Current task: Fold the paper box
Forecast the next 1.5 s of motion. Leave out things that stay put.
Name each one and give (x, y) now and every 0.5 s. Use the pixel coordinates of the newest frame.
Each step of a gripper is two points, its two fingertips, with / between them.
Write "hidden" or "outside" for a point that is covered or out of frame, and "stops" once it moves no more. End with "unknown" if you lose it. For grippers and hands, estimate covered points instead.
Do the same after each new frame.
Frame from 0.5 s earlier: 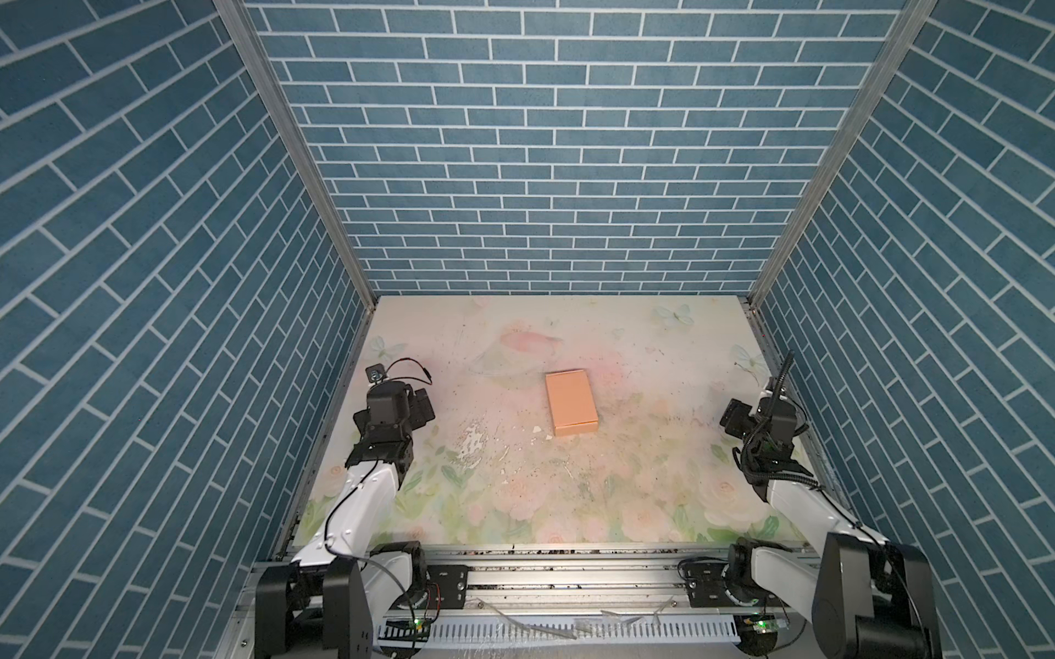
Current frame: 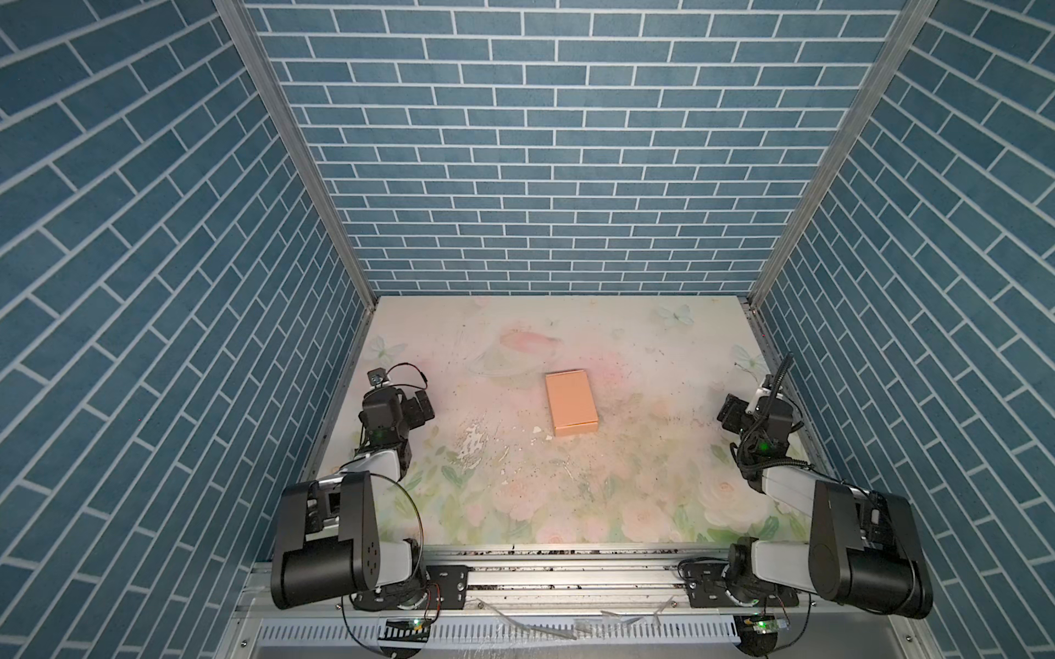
robot's left gripper: (382, 408)/(421, 394) (409, 393)/(449, 390) stops
robot's right gripper: (730, 397)/(760, 408) (725, 390)/(755, 399) (707, 382)/(746, 389) (707, 383)/(746, 390)

